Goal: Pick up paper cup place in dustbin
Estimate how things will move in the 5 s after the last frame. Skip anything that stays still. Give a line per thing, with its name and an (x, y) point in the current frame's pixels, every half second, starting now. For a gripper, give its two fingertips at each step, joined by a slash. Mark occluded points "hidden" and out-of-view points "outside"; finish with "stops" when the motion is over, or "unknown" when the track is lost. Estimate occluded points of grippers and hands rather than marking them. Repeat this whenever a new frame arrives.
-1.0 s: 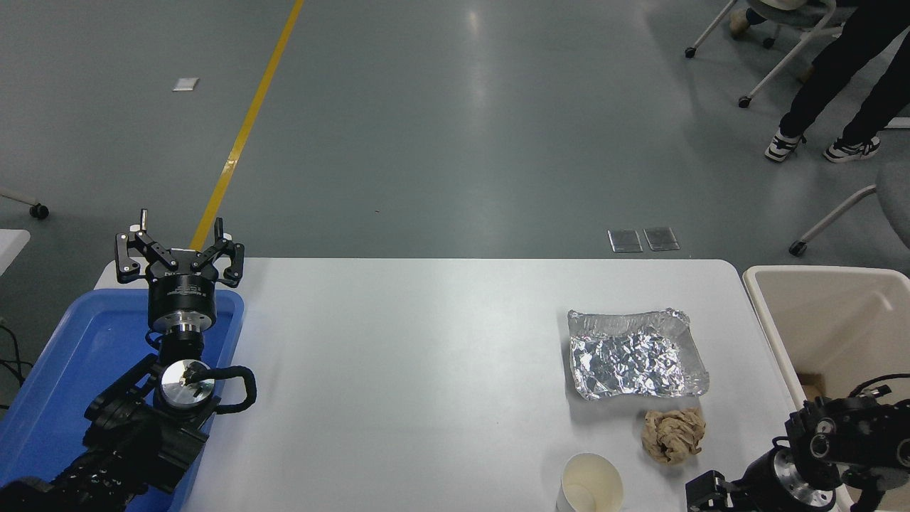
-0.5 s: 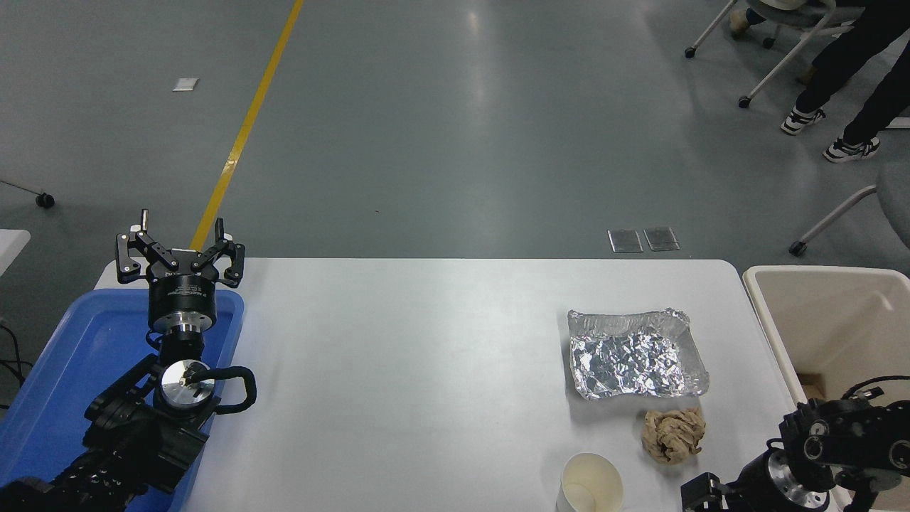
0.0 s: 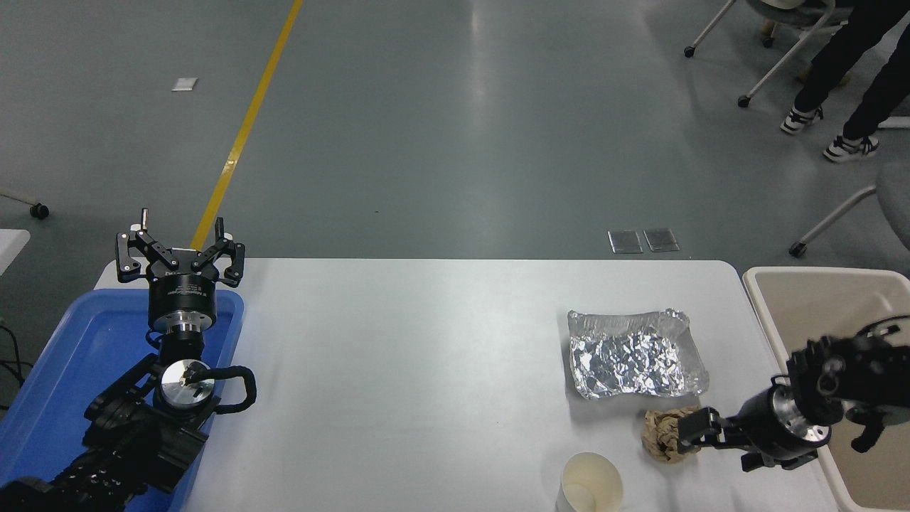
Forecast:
white paper cup: (589, 489) (589, 489) (589, 489) (589, 489) (589, 489) (589, 489) (593, 489) (622, 481) (675, 393) (740, 279) (813, 259)
robot's right gripper: (687, 463)/(748, 480) (688, 321)/(750, 342) (611, 264)/(684, 266) (610, 329)/(692, 320) (622, 409)/(698, 405) (624, 485)/(692, 479) (633, 497)/(650, 496) (656, 491)/(656, 491) (706, 406)/(706, 406) (775, 281)/(775, 281) (869, 248)/(869, 248)

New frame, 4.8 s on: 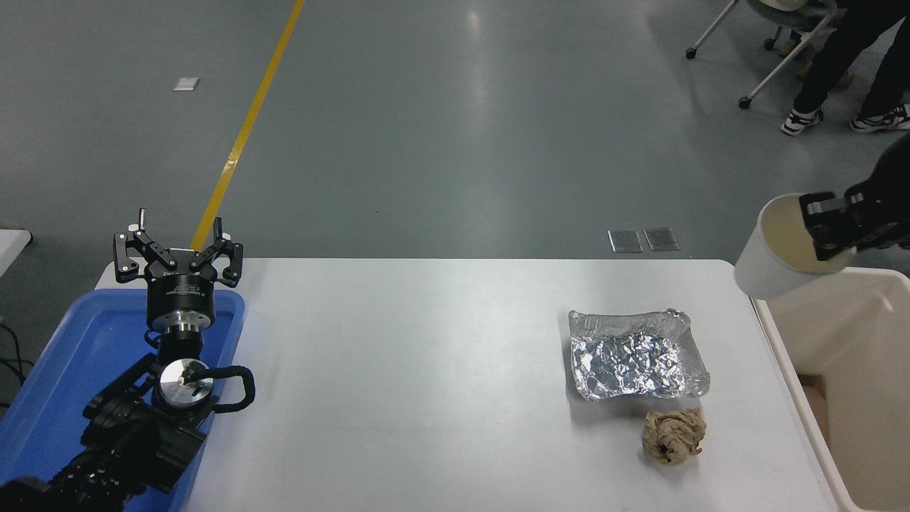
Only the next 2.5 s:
white paper cup: (792, 246) (857, 286) (901, 332) (872, 388) hidden hidden
robot's right gripper: (819, 263)/(819, 263) outside outside (877, 388)/outside (869, 335)/outside (728, 289)/(799, 305)

